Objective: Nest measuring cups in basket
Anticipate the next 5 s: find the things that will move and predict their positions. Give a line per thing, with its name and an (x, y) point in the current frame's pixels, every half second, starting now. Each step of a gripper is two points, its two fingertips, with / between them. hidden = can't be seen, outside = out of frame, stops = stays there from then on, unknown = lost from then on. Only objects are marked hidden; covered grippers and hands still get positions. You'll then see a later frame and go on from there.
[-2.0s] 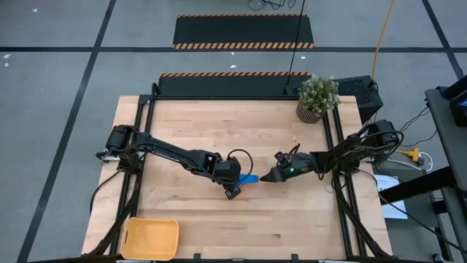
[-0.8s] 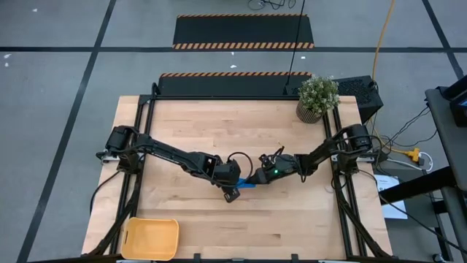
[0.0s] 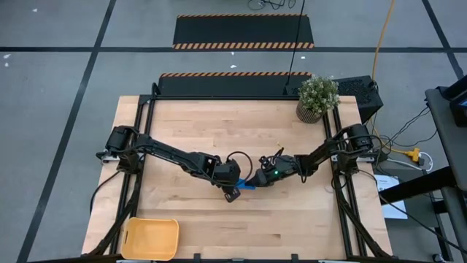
nested measuring cups with blue top cup: (236, 184) (235, 185) (235, 185) (235, 185) (241, 186) (247, 184) (249, 182) (250, 180) (248, 176) stops
orange plastic basket: (150, 239) (150, 239) (150, 239) (150, 239) (150, 239) (150, 239) (150, 239) (150, 239) (153, 237) (166, 230) (182, 223)
robot's left gripper: (233, 183)/(234, 185) (232, 184)/(234, 186) (228, 183)/(230, 185) (223, 165)/(225, 166) (201, 185)/(202, 187) (173, 204)/(174, 217) (166, 212)/(167, 227) (173, 206)/(172, 222) (171, 209)/(170, 221) (190, 211)/(190, 212) (208, 193)/(208, 198)
robot's right gripper: (245, 185)/(248, 185) (246, 185)/(247, 185) (245, 184)/(245, 184) (246, 186)/(246, 186) (253, 188)/(253, 188) (262, 185)/(262, 185) (264, 183)/(264, 183) (265, 181)/(264, 181) (264, 178)/(263, 179) (261, 171)/(261, 171) (261, 167)/(260, 168)

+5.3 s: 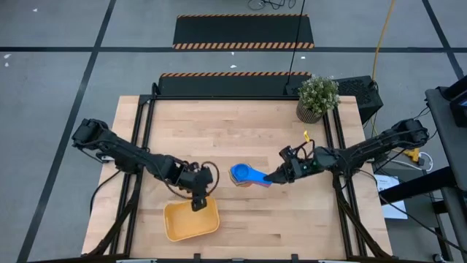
nested measuring cups with blue top cup: (248, 175) (222, 192) (199, 208) (184, 218) (178, 220) (173, 218) (169, 219) (169, 220) (170, 220) (170, 220) (174, 221)
robot's left gripper: (208, 188)/(209, 195) (171, 171)/(177, 177) (161, 158)/(166, 163) (161, 166)/(166, 171) (169, 177)/(174, 182) (177, 194)/(182, 199) (176, 189)/(181, 194) (176, 189)/(181, 194) (170, 199)/(175, 205) (171, 209)/(176, 216) (171, 211)/(175, 217)
robot's right gripper: (263, 177)/(263, 178) (249, 187)/(249, 187) (210, 212)/(210, 211) (189, 220)/(190, 219) (190, 220)/(191, 220) (186, 216)/(187, 215) (180, 216)/(181, 216) (180, 223)/(181, 223) (180, 221)/(181, 220) (180, 221)/(182, 220) (181, 226)/(183, 225)

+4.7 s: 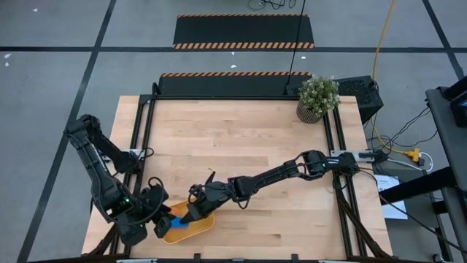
nested measuring cups with blue top cup: (171, 221) (176, 221) (180, 220) (182, 219) (183, 218) (184, 217) (185, 217) (187, 218) (188, 218) (193, 220) (193, 223)
robot's left gripper: (171, 210)/(175, 217) (171, 211)/(175, 217) (172, 209)/(177, 216) (175, 207)/(179, 213) (181, 201)/(186, 208) (183, 199)/(188, 205) (183, 199)/(188, 205) (183, 199)/(188, 205) (185, 210)/(190, 216) stops
robot's right gripper: (180, 222)/(182, 222) (185, 222)/(187, 222) (191, 221)/(192, 219) (192, 220)/(193, 219) (193, 218)/(195, 217) (195, 219)/(198, 217) (195, 216)/(198, 214) (194, 214)/(198, 211) (192, 211)/(197, 207) (192, 204)/(197, 199) (194, 195)/(197, 187)

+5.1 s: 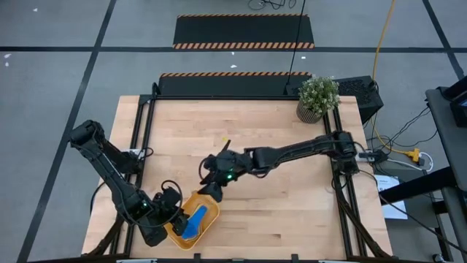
nested measuring cups with blue top cup: (193, 224) (193, 224) (193, 224) (193, 224) (191, 225) (185, 230) (179, 234) (174, 237) (177, 234) (176, 232) (171, 224)
orange plastic basket: (191, 220) (191, 220) (191, 220) (191, 220) (190, 221) (184, 226) (177, 231) (174, 234) (175, 233) (175, 229) (171, 223)
robot's left gripper: (184, 211)/(189, 216) (189, 208)/(193, 215) (209, 188)/(210, 191) (230, 176)/(230, 176) (235, 186)/(235, 186) (219, 202)/(219, 202) (210, 222)/(210, 223) (193, 254)/(193, 254) outside outside (152, 250)/(152, 250)
robot's right gripper: (197, 192)/(200, 184) (227, 184)/(226, 175) (252, 169)/(252, 169) (277, 162)/(277, 162) (290, 146)/(290, 146) (291, 139)/(291, 139) (291, 140)/(291, 140) (292, 140)/(292, 140) (295, 140)/(295, 140) (301, 138)/(301, 138) (300, 138)/(300, 138)

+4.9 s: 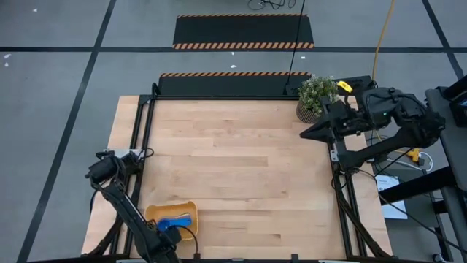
nested measuring cups with blue top cup: (171, 224) (171, 225) (171, 226) (163, 229) (157, 231) stops
orange plastic basket: (171, 223) (171, 224) (171, 224) (161, 226) (155, 228) stops
robot's left gripper: (154, 250)/(154, 250) (181, 227)/(181, 227) (210, 210)/(210, 210) (195, 222)/(195, 222) (185, 231)/(185, 232) (201, 181)/(201, 181) (213, 150)/(213, 151) (218, 141)/(218, 142) (209, 147)/(209, 147) (201, 147)/(201, 147) (198, 148)/(198, 148)
robot's right gripper: (301, 138)/(301, 138) (293, 137)/(293, 137) (282, 140)/(282, 140) (283, 141)/(283, 141) (283, 141)/(283, 141) (290, 133)/(290, 133) (294, 132)/(294, 132) (288, 142)/(288, 142) (284, 145)/(284, 145) (283, 148)/(283, 148) (291, 153)/(291, 153)

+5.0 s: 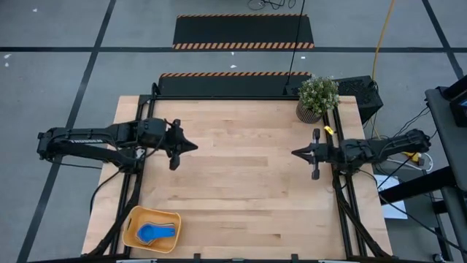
robot's left gripper: (198, 148)/(198, 148) (199, 152)/(199, 152) (201, 150)/(201, 150) (191, 143)/(191, 143) (189, 146)/(189, 146) (190, 149)/(190, 149) (191, 157)/(191, 157) (189, 161)/(189, 161) (183, 157)/(183, 157) stops
robot's right gripper: (291, 153)/(291, 153) (301, 150)/(301, 150) (293, 156)/(293, 156) stops

